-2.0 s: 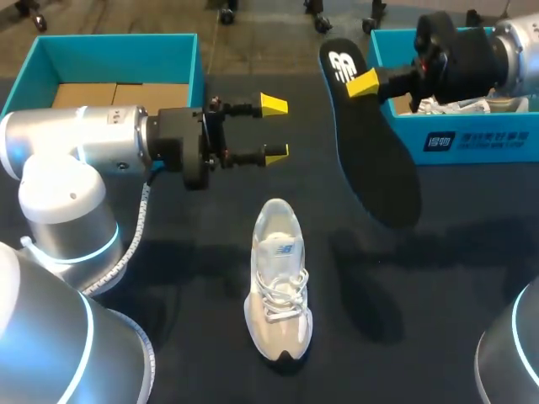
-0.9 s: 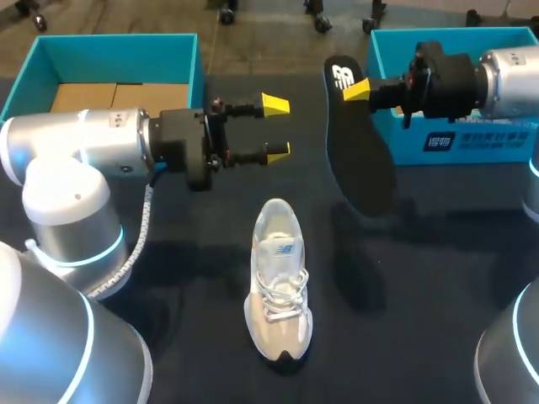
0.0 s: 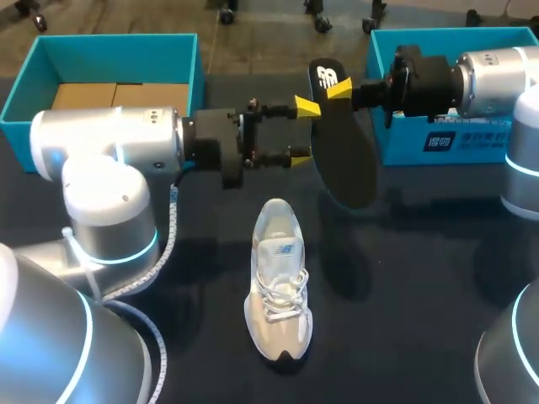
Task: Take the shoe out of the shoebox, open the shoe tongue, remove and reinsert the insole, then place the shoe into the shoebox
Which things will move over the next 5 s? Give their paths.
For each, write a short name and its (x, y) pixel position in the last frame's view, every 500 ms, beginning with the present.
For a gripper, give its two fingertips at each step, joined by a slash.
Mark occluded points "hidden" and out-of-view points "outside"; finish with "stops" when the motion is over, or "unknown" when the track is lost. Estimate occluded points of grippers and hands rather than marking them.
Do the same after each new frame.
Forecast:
black and blue insole: (342, 137) (342, 137) (344, 134) (347, 132) (328, 136) (297, 128) (288, 111) (289, 93) (290, 89) (283, 93) (282, 105)
robot's left gripper: (321, 112)/(314, 150) (335, 119)/(330, 137) (338, 123)/(337, 130) (341, 127)/(340, 130) (319, 125)/(318, 128) (289, 120)/(289, 124) (283, 109)/(282, 113) (284, 100)/(284, 103) (285, 99)/(285, 101) (277, 96)/(277, 97) (275, 101)/(275, 100)
robot's right gripper: (327, 96)/(327, 98) (328, 97)/(328, 98) (328, 97)/(328, 98) (328, 95)/(328, 99) (344, 92)/(341, 124) (355, 90)/(351, 128) stops

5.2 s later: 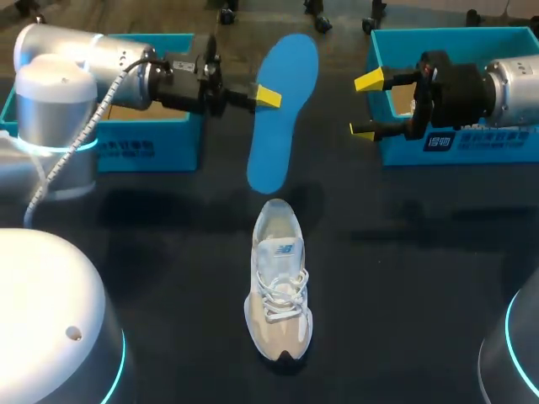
black and blue insole: (281, 110) (289, 124) (295, 132) (301, 137) stops
robot's left gripper: (280, 103)/(280, 102) (289, 111)/(290, 109) (296, 122)/(296, 119) (300, 124)/(301, 121) stops
robot's right gripper: (355, 90)/(351, 128) (355, 90)/(351, 128) (355, 91)/(351, 129) (337, 73)/(353, 112) (311, 59)/(348, 97) (291, 62)/(339, 87) (256, 75)/(312, 85) (248, 85)/(306, 83) (270, 87)/(328, 94) (300, 89)/(351, 108) (311, 100)/(352, 127)

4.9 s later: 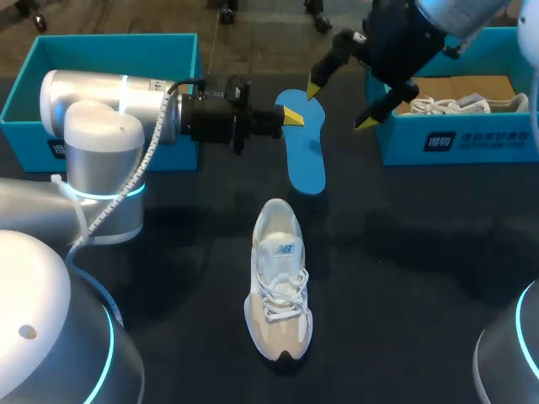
black and blue insole: (303, 139) (303, 139) (303, 139) (303, 136) (288, 117) (283, 100) (281, 85) (275, 80) (264, 92) (263, 105) (262, 119)
robot's left gripper: (302, 124)/(302, 122) (302, 124)/(302, 122) (302, 124)/(302, 122) (302, 124)/(303, 121) (287, 105)/(287, 103) (278, 101)/(278, 101) (279, 93)/(278, 94) (269, 103)/(268, 105) (260, 102)/(260, 105) (251, 114)/(251, 117) (258, 124)/(258, 126)
robot's right gripper: (309, 100)/(352, 125) (319, 105)/(349, 137) (323, 115)/(342, 149) (327, 118)/(340, 153) stops

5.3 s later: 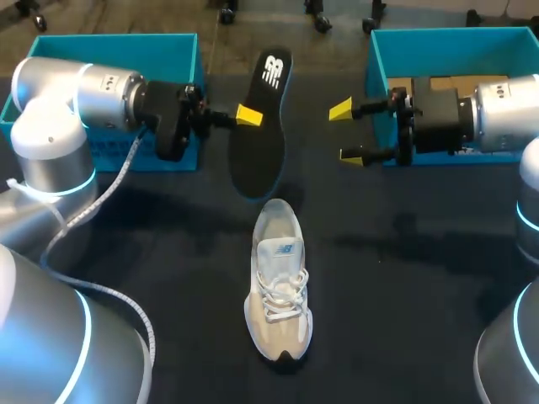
black and blue insole: (261, 127) (266, 123) (270, 124) (277, 121) (277, 121) (278, 119) (279, 119) (281, 119) (283, 119) (285, 120) (289, 123)
robot's left gripper: (261, 121)/(262, 123) (267, 118)/(267, 120) (271, 119)/(271, 121) (277, 113)/(277, 115) (275, 113)/(275, 115) (276, 112)/(276, 114) (277, 113)/(277, 115) (277, 112)/(277, 114) (277, 112)/(276, 119) (254, 102)/(248, 135) (249, 102)/(239, 137)
robot's right gripper: (330, 118)/(340, 153) (324, 123)/(334, 153) (313, 126)/(324, 156) (299, 126)/(310, 154) (288, 124)/(296, 140) (282, 128)/(288, 139) (283, 131)/(286, 139) (283, 133)/(285, 137) (282, 133)/(282, 135) (292, 136)/(293, 137) (291, 138)/(292, 139)

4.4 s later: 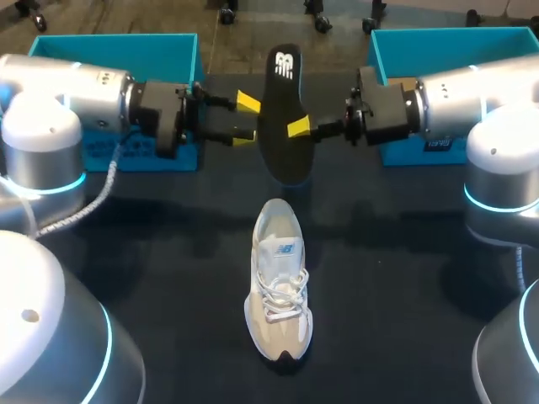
black and blue insole: (285, 119) (288, 124) (291, 121) (296, 125) (301, 138) (302, 148) (301, 159) (300, 171) (299, 174) (297, 175) (295, 167)
robot's left gripper: (256, 107)/(252, 134) (252, 103)/(244, 137) (236, 98)/(215, 134) (242, 116)/(215, 154) (225, 128)/(197, 173) (232, 162)/(206, 206) (226, 174)/(208, 218) (231, 197)/(216, 238) (236, 199)/(222, 240) (234, 201)/(221, 242) (242, 209)/(232, 249)
robot's right gripper: (290, 134)/(290, 135) (292, 140)/(292, 141) (295, 137)/(295, 138) (299, 143)/(299, 144) (304, 158)/(304, 158) (304, 169)/(304, 170) (300, 179)/(300, 179) (301, 192)/(301, 192) (296, 194)/(296, 195) (296, 194)/(296, 195) (293, 184)/(293, 185)

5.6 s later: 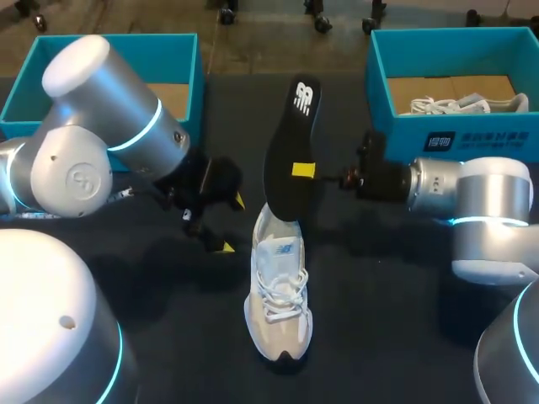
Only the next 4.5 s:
black and blue insole: (292, 151) (287, 155) (286, 158) (286, 162) (285, 166) (280, 167) (284, 175) (285, 183) (281, 193) (278, 201)
robot's left gripper: (239, 211)/(230, 249) (239, 215)/(229, 253) (239, 213)/(229, 251) (242, 216)/(235, 253) (243, 218)/(235, 254) (242, 216)/(235, 253) (246, 218)/(240, 256) stops
robot's right gripper: (292, 171)/(292, 171) (289, 175)/(289, 175) (288, 179)/(288, 179) (280, 183)/(280, 183) (284, 190)/(284, 190) (276, 192)/(276, 192) (281, 199)/(281, 198) (282, 207)/(283, 207) (278, 216)/(279, 216) (279, 228)/(280, 228)

